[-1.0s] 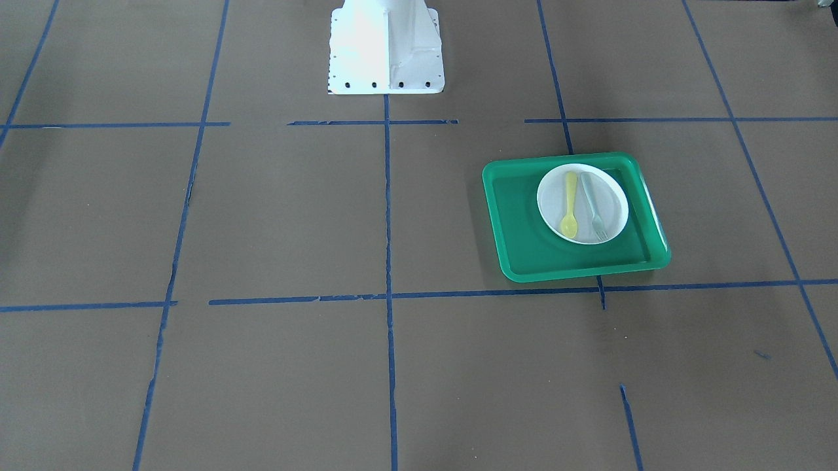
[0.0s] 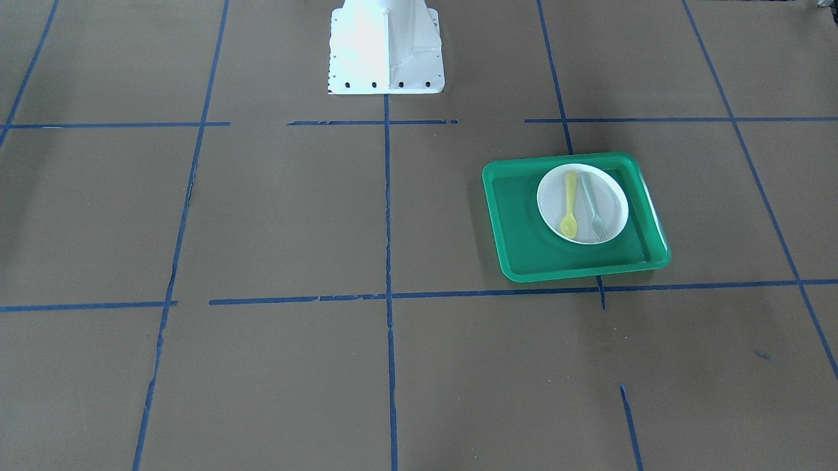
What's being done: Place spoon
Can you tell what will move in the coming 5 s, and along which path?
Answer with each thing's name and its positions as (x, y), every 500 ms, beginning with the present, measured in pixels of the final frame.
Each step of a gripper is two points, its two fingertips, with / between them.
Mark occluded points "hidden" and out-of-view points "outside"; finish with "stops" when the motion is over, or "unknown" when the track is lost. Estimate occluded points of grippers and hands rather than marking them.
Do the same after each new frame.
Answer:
yellow plastic spoon: (570, 207) (570, 207) (570, 207) (570, 207) (570, 207) (570, 207) (570, 207) (571, 206) (575, 205) (578, 203) (592, 201)
robot's left gripper: outside outside/(802, 171) (708, 186)/(660, 183) (629, 201)/(584, 203) (601, 210)/(560, 213) (589, 212)/(556, 214) (585, 212)/(555, 213) (581, 212)/(557, 214) (571, 213)/(564, 213) (577, 205)/(569, 205) (602, 196)/(593, 196)

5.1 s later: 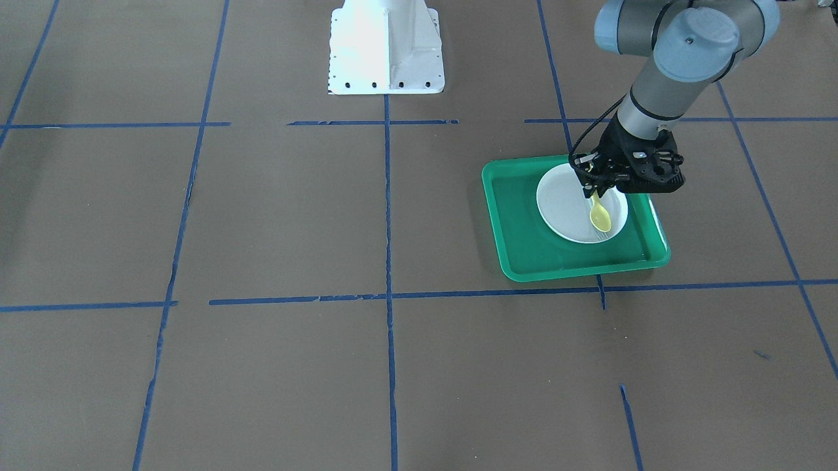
yellow plastic spoon: (594, 200) (570, 206) (546, 211) (522, 217) stops
robot's left gripper: (597, 199)/(589, 199) (539, 203)/(531, 204) (525, 222)/(517, 222) (523, 224)/(516, 224) (531, 216)/(504, 217) (564, 191)/(517, 193) (674, 199)/(616, 191) outside/(787, 193) outside outside outside

